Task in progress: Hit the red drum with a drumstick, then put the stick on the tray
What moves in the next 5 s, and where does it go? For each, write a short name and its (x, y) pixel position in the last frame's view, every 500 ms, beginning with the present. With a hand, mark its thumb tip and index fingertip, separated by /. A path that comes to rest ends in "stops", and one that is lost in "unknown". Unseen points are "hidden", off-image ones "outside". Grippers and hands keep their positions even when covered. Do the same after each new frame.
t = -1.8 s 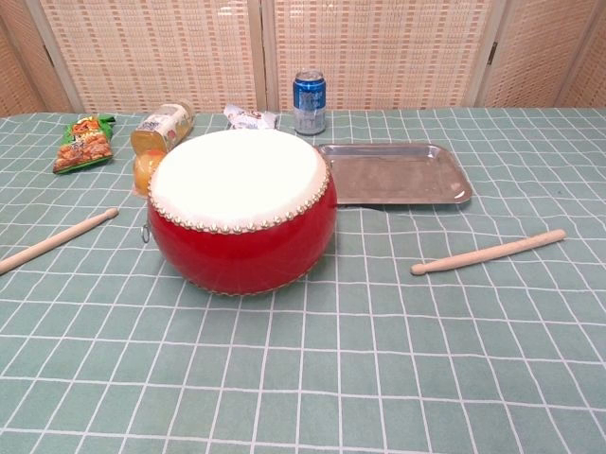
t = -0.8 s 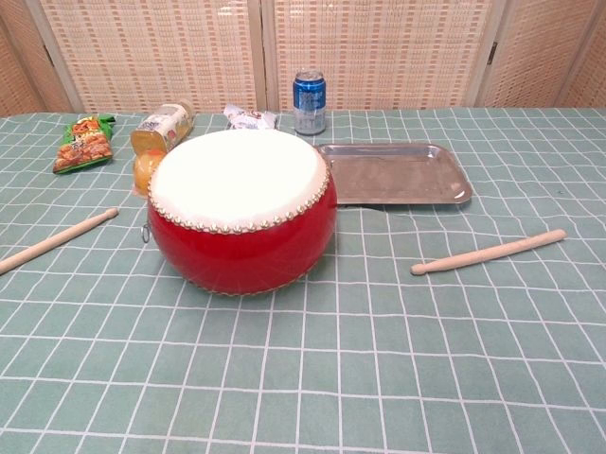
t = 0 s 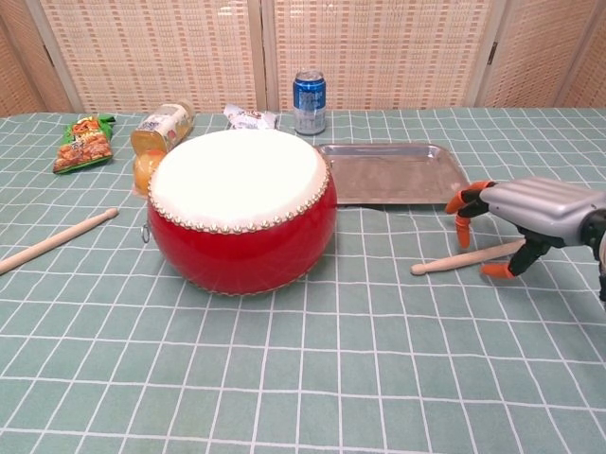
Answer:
wooden drumstick: (490, 253) (490, 246) (474, 188) (463, 166) (459, 163) (457, 163) (447, 190) (455, 206) (457, 170) (443, 120) (366, 103)
right hand: (482, 270)/(464, 246) (471, 255)/(461, 241) (468, 188)/(457, 171) (465, 159)/(453, 151) (459, 165)/(446, 158) (450, 183)/(437, 172) (424, 210)/(428, 202) (406, 206)/(448, 204) (402, 186)/(458, 179) (396, 158)/(450, 143) (351, 137)/(383, 122)

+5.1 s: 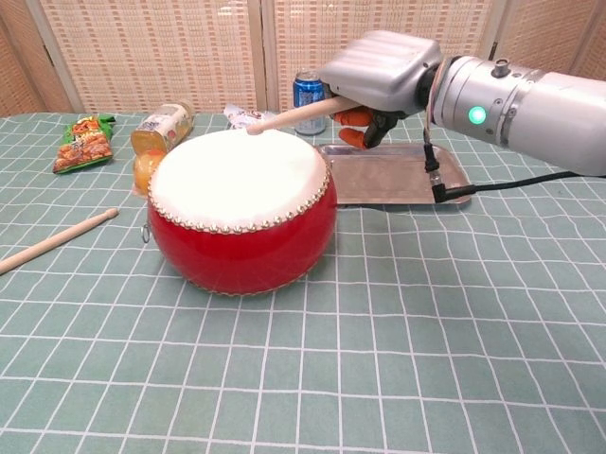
wooden drumstick: (348, 101) (356, 115) (355, 116) (340, 89) (340, 88) (348, 108) (356, 126) (396, 99) (420, 114) (412, 136) (397, 164)
right hand: (340, 133)/(367, 119) (339, 140)/(361, 140) (335, 143)/(359, 139) (325, 114)/(353, 109) (324, 113)/(354, 108) (331, 132)/(359, 126) (337, 151)/(363, 146) (369, 125)/(397, 118) (402, 134)/(421, 128) (399, 155)/(410, 148) (397, 165)/(389, 132)

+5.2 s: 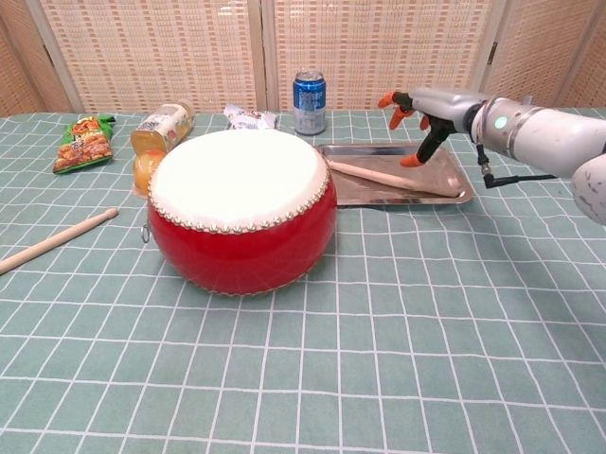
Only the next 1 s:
right hand: (401, 163)/(380, 105) (448, 139)/(421, 91) outside

